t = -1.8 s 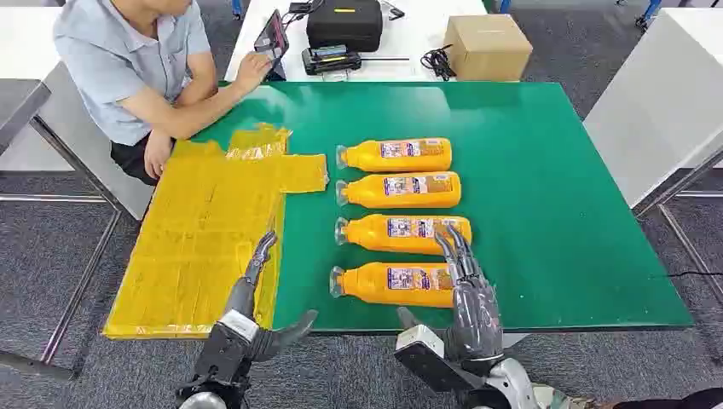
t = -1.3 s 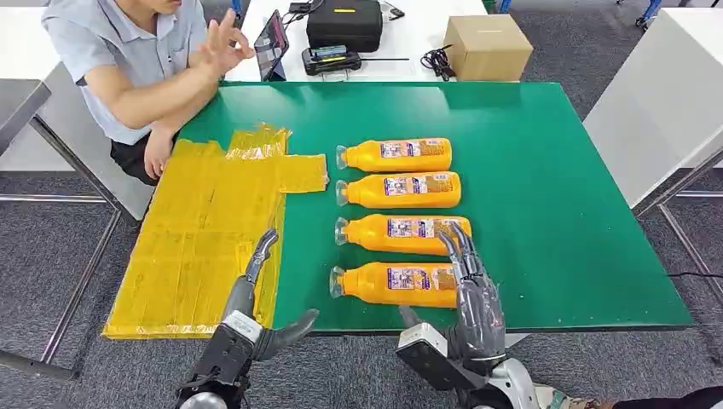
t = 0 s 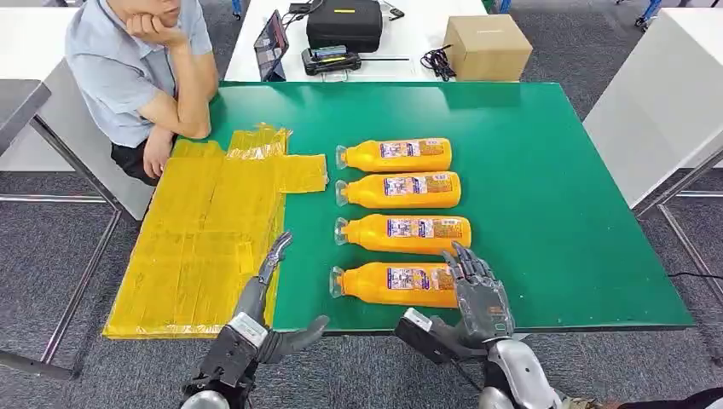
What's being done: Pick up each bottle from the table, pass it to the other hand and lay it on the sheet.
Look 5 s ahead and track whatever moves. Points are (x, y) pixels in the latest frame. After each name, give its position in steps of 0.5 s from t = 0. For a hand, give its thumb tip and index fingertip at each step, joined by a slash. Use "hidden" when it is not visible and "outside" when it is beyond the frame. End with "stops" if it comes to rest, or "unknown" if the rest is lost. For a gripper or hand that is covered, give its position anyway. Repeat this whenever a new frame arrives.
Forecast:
orange detergent bottle: (402, 284) (402, 284) (402, 282) (404, 283) (407, 285) (406, 288) (390, 279) (364, 259) (336, 252) (319, 258) (307, 267)
left robot hand: (327, 319)/(290, 234) (346, 324)/(316, 234) (352, 327)/(325, 234) (356, 324)/(330, 232) (359, 323)/(334, 230) (352, 316)/(323, 227) (322, 298)/(283, 220) (310, 303)/(282, 236) (316, 308)/(305, 256) (316, 302)/(310, 256) (311, 297)/(306, 247)
right robot hand: (421, 315)/(445, 253) (417, 310)/(428, 258) (418, 308)/(430, 255) (421, 307)/(435, 258) (427, 307)/(440, 263) (431, 312)/(440, 271) (421, 316)/(425, 269) (397, 308)/(404, 252) (367, 304)/(381, 247) (349, 311)/(363, 253) (338, 318)/(349, 259)
seated person's gesturing hand: (162, 27)/(157, 16) (165, 37)/(154, 28) (165, 36)/(155, 28) (166, 37)/(156, 29) (166, 38)/(157, 30) (162, 40)/(151, 31) stops

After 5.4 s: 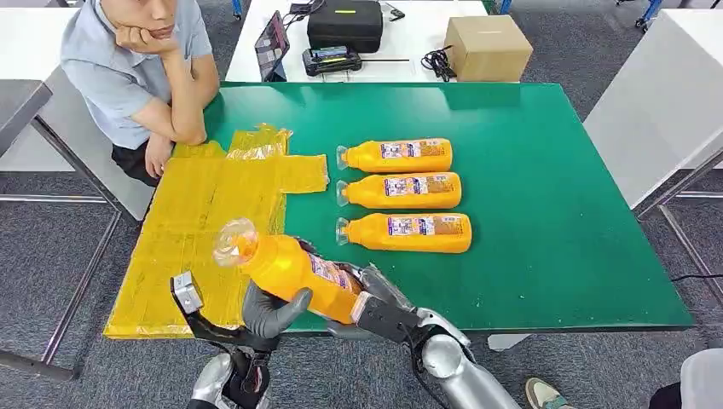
orange detergent bottle: (297, 275) (306, 268) (316, 262) (277, 242) (233, 229) (222, 241) (219, 258) (225, 255) (229, 248) (232, 246) (239, 249)
white handheld controller: hidden hidden hidden hidden hidden hidden (691, 237) (671, 243) (653, 251) (659, 245) hidden
left robot hand: (307, 293)/(303, 241) (322, 291)/(300, 240) (337, 289)/(297, 240) (292, 275)/(291, 211) (264, 253)/(262, 197) (255, 261)/(253, 211) (249, 276)/(249, 230) (254, 274)/(255, 227) (259, 270)/(260, 221) (262, 266)/(261, 218) (272, 269)/(272, 224)
right robot hand: (329, 324)/(338, 264) (333, 324)/(341, 260) (337, 324)/(345, 256) (348, 298)/(361, 243) (353, 289)/(358, 238) (349, 291)/(355, 240) (341, 297)/(354, 242) (335, 308)/(353, 244) (334, 317)/(352, 246) stops
second person's hand: outside outside outside outside outside outside (688, 188)/(647, 192) (669, 196)/(629, 199) (652, 207)/(612, 209) (659, 201)/(620, 203) (712, 190)/(700, 201)

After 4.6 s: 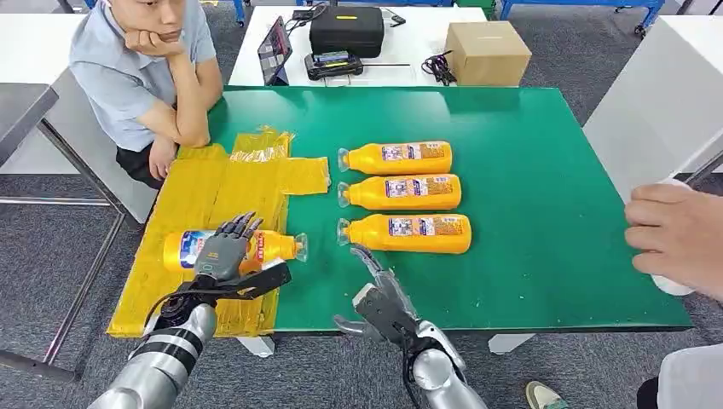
orange detergent bottle: (232, 250) (241, 249) (244, 250) (246, 251) (246, 251) (246, 251) (244, 249) (227, 188) (220, 141) stops
orange detergent bottle: (407, 233) (407, 233) (407, 233) (407, 233) (410, 236) (416, 257) (419, 270) stops
left robot hand: (262, 268)/(261, 218) (275, 269)/(275, 226) (281, 264)/(282, 209) (287, 259)/(275, 194) (279, 264)/(232, 193) (267, 279)/(207, 202) (268, 282)/(209, 203) (275, 281)/(219, 200) (290, 281)/(238, 198) (309, 286)/(264, 200) (318, 289)/(280, 202)
right robot hand: (336, 319)/(351, 246) (337, 320)/(354, 249) (337, 318)/(356, 249) (340, 316)/(363, 245) (376, 303)/(404, 232) (425, 295)/(446, 232) (430, 308)/(454, 245) (434, 309)/(446, 244) (439, 302)/(439, 237) (437, 298)/(439, 234) (436, 295)/(439, 235)
seated person's gesturing hand: (166, 42)/(155, 34) (165, 41)/(152, 32) (163, 39)/(151, 30) (231, 90)/(227, 91) (351, 198)/(358, 213) (370, 248)/(376, 264) (313, 246)/(320, 260) (258, 175)/(259, 190) (244, 115)/(246, 129) (180, 33)/(177, 28) (176, 14)/(170, 6)
second person's hand: (672, 192)/(633, 194) (721, 190)/(717, 202) outside outside outside outside outside outside outside outside outside

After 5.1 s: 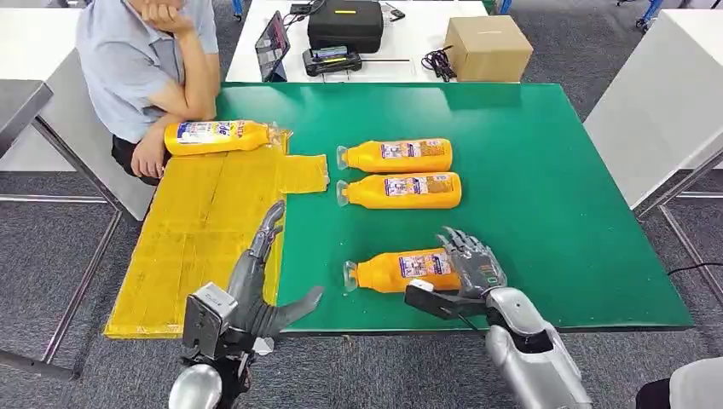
orange detergent bottle: (419, 270) (418, 270) (424, 264) (426, 256) (374, 233) (333, 223) (314, 230) (289, 245) (290, 246) (297, 242) (276, 236)
left robot hand: (320, 289)/(282, 202) (329, 287)/(290, 202) (331, 286)/(293, 201) (331, 285)/(294, 201) (312, 283)/(283, 215) (311, 284)/(289, 218) (313, 270)/(287, 210) (310, 262)/(286, 193) (311, 262)/(293, 210) (320, 262)/(301, 209) (301, 258)/(294, 204)
right robot hand: (436, 295)/(439, 235) (438, 288)/(442, 233) (442, 285)/(450, 236) (443, 281)/(456, 239) (404, 277)/(410, 224) (362, 270)/(372, 215) (337, 282)/(349, 227) (323, 296)/(329, 238) (320, 298)/(324, 238) (315, 295)/(325, 228) (330, 277)/(336, 225)
seated person's gesturing hand: (181, 15)/(174, 8) (188, 27)/(180, 21) (186, 28)/(177, 22) (184, 28)/(175, 23) stops

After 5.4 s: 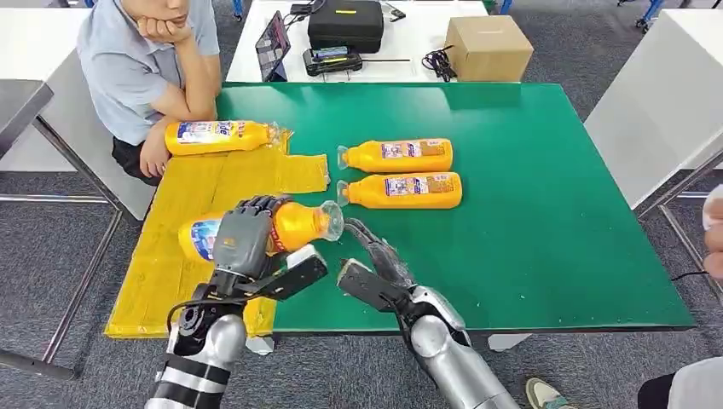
orange detergent bottle: (260, 232) (227, 248) (221, 251) (221, 250) (225, 241) stops
orange detergent bottle: (402, 191) (402, 191) (402, 191) (402, 191) (402, 191) (402, 191) (402, 191) (402, 191) (403, 191) (404, 201) (410, 250)
white handheld controller: (720, 235) (689, 281) (667, 288) (664, 303) (690, 284) (711, 269) hidden hidden hidden hidden hidden
left robot hand: (285, 255)/(288, 199) (262, 269)/(265, 221) (258, 271)/(261, 227) (259, 269)/(263, 220) (260, 263)/(263, 216) (264, 258)/(266, 214) (276, 260)/(279, 215) (283, 260)/(287, 206) (280, 267)/(260, 205) (275, 280)/(221, 209) (278, 283)/(225, 206)
right robot hand: (342, 262)/(346, 223) (341, 263)/(341, 224) (341, 266)/(339, 227) (341, 266)/(338, 228) (342, 262)/(339, 225) (344, 261)/(341, 224) (345, 265)/(343, 229) (347, 268)/(346, 230) (387, 277)/(385, 230) (434, 290)/(435, 230) (411, 297)/(441, 230)
seated person's gesturing hand: (182, 28)/(172, 23) (181, 27)/(171, 22) (183, 28)/(173, 23) (183, 28)/(173, 23) (184, 30)/(174, 24) (185, 31)/(175, 25) (183, 28)/(173, 23) (202, 14)/(201, 9) (279, 80)/(284, 81) (364, 187)/(370, 197) (363, 226)/(370, 241)
second person's hand: (721, 201)/(707, 209) (678, 226)/(640, 236) (651, 234)/(610, 241) (647, 249)/(607, 255) (677, 228)/(637, 237) (700, 212)/(662, 221) outside outside outside outside outside

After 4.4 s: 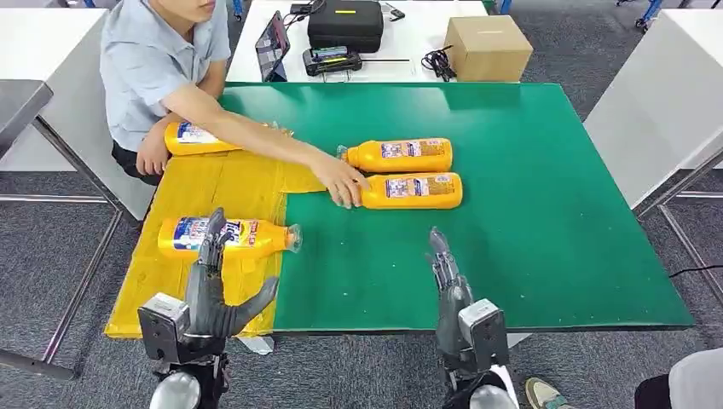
orange detergent bottle: (226, 237) (226, 237) (226, 237) (218, 183) (217, 168) stops
orange detergent bottle: (403, 191) (409, 240) (412, 270) (412, 271) (412, 271) (413, 269) (413, 266) (415, 268) (418, 271) (410, 268) (395, 260)
left robot hand: (275, 279)/(220, 210) (277, 283)/(224, 207) (282, 288)/(232, 207) (293, 296)/(247, 211) (303, 297)/(261, 209) (308, 295)/(267, 206) (311, 293)/(271, 203) (312, 294)/(272, 202) (312, 294)/(274, 204) (302, 288)/(259, 204) (283, 278)/(233, 202)
right robot hand: (438, 288)/(434, 230) (416, 295)/(440, 230) (410, 310)/(440, 244) (419, 311)/(434, 250) (410, 304)/(415, 242) (407, 298)/(413, 237) (407, 292)/(414, 231) (425, 292)/(434, 239) (441, 295)/(454, 247) (439, 298)/(450, 249) (428, 300)/(436, 247)
seated person's gesturing hand: (364, 180)/(369, 189) (363, 218)/(370, 232) (305, 219)/(307, 247) (254, 171)/(248, 194) (197, 55)/(204, 65) (185, 25)/(187, 27) (185, 21)/(178, 16) (186, 28)/(176, 22) stops

